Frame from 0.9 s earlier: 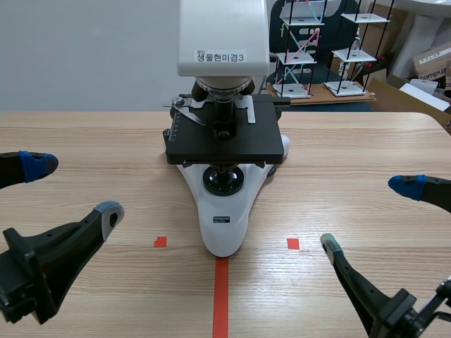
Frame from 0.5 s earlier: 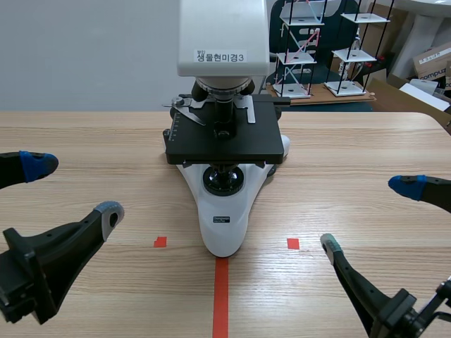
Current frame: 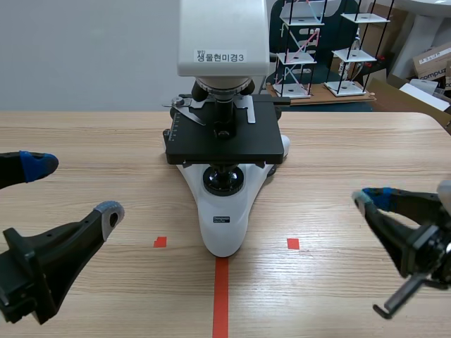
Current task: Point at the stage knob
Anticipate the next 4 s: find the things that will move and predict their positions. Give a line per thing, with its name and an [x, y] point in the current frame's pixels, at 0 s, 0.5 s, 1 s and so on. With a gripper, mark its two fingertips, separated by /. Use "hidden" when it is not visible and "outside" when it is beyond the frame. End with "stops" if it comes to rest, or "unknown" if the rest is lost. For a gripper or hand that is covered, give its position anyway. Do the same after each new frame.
robot's right gripper: [363, 198]/[368, 194] [360, 166]/[360, 166] [319, 148]/[319, 148] [301, 136]/[301, 136] [299, 138]/[299, 138] stops

